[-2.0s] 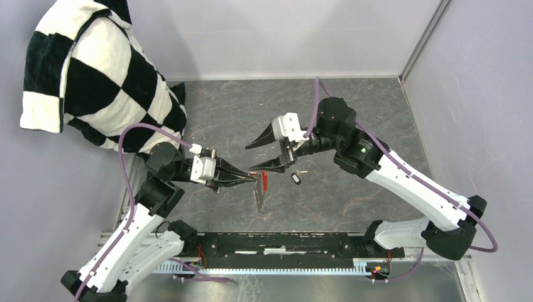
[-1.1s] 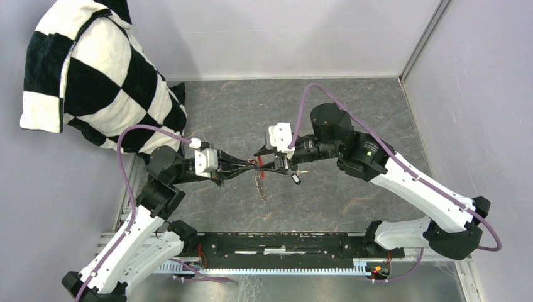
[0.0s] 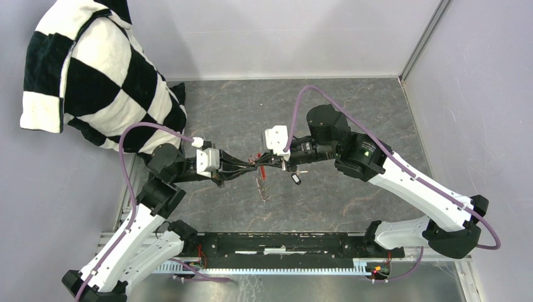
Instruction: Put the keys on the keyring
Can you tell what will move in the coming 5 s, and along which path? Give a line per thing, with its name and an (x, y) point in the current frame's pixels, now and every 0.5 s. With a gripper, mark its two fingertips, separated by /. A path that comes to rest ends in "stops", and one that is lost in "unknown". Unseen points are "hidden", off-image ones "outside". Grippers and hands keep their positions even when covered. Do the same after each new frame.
robot's left gripper: (258, 167)/(258, 167) (249, 171)/(250, 185) (249, 161)/(252, 181) (254, 169)/(254, 176) (252, 167)/(252, 167) (247, 169)/(247, 169) (247, 171)/(247, 176) (245, 161)/(245, 183) (255, 167)/(255, 181) (256, 170)/(256, 173) (256, 170)/(256, 173)

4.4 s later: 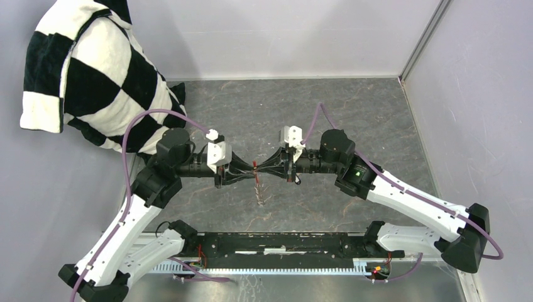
robot's right gripper: (257, 166)/(257, 166) (257, 167)/(257, 167) (258, 170)/(258, 164) (254, 172)/(253, 162) (252, 173)/(251, 166) (250, 173)/(249, 168) (253, 169)/(252, 160) (250, 175)/(249, 168) (249, 176)/(248, 171) (248, 176)/(248, 176) (254, 176)/(254, 176)

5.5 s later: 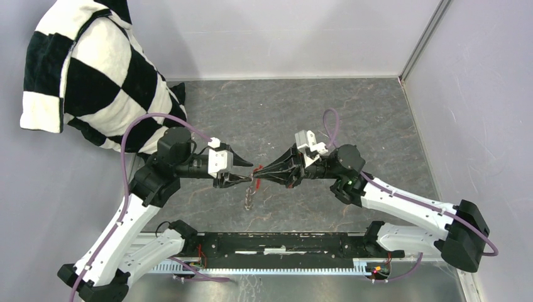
robot's left gripper: (254, 166)/(254, 178) (257, 162)/(257, 177) (254, 163)/(254, 176) (252, 164)/(252, 175) (253, 168)/(253, 174) (251, 175)/(251, 180) (251, 179)/(251, 179) (250, 180)/(250, 180) (250, 179)/(250, 179) stops

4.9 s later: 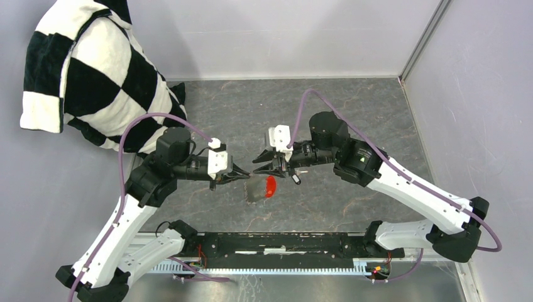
metal keyring holder with red handle: (259, 189) (259, 190) (257, 189) (256, 187) (254, 189) (257, 188) (262, 186) (258, 175) (255, 179) (259, 190) (259, 189)
robot's right gripper: (253, 171)/(253, 163) (249, 177)/(249, 170) (249, 175)/(249, 175) (249, 174)/(249, 174) (251, 178)/(251, 178) (253, 171)/(253, 171) (252, 167)/(252, 167) (256, 158)/(256, 158) (261, 164)/(261, 164) (258, 168)/(258, 168) (257, 170)/(257, 170)

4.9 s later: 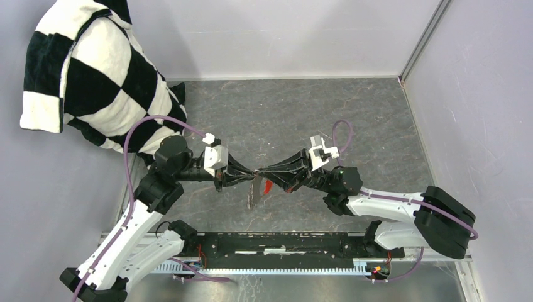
metal keyring holder with red handle: (259, 189) (260, 186) (261, 188) (261, 185) (261, 178) (257, 149) (257, 161) (257, 164) (257, 164) (251, 165) (246, 171)
robot's left gripper: (257, 175)/(257, 176) (258, 175)/(258, 175) (252, 171)/(252, 198) (250, 176)/(251, 203) (234, 165)/(244, 192) (252, 172)/(255, 199) (255, 166)/(259, 192) (256, 164)/(260, 177) (255, 166)/(259, 193) (255, 165)/(257, 168) (250, 159)/(251, 164)
robot's right gripper: (257, 170)/(257, 170) (257, 170)/(257, 170) (255, 161)/(255, 161) (253, 155)/(253, 155) (257, 145)/(257, 145) (256, 142)/(256, 142) (254, 145)/(254, 145) (252, 146)/(252, 146) (252, 145)/(252, 145) (251, 147)/(251, 147) (250, 168)/(258, 144)

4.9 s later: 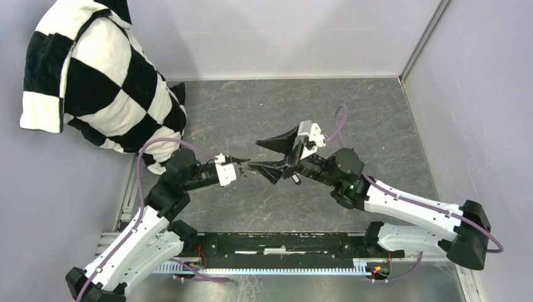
metal keyring holder with red handle: (246, 169) (249, 181) (251, 190) (251, 194) (252, 190) (260, 176) (273, 169) (274, 178) (271, 185) (270, 187) (270, 189)
robot's left gripper: (251, 161)/(252, 166) (248, 152)/(248, 155) (253, 169)/(252, 170) (253, 168)/(253, 169) (253, 165)/(253, 166) (252, 153)/(244, 164) (250, 152)/(245, 178) (264, 161)/(264, 184) (264, 171)/(264, 177) (263, 177)/(263, 186) (263, 181)/(262, 183)
robot's right gripper: (248, 162)/(256, 142) (271, 186)/(279, 159) (266, 170)/(272, 158) (261, 183)/(262, 172) (256, 177)/(255, 177) (267, 158)/(267, 158) (280, 162)/(280, 162) (277, 170)/(277, 170) (272, 176)/(272, 176) (272, 179)/(272, 179) (272, 181)/(272, 181)

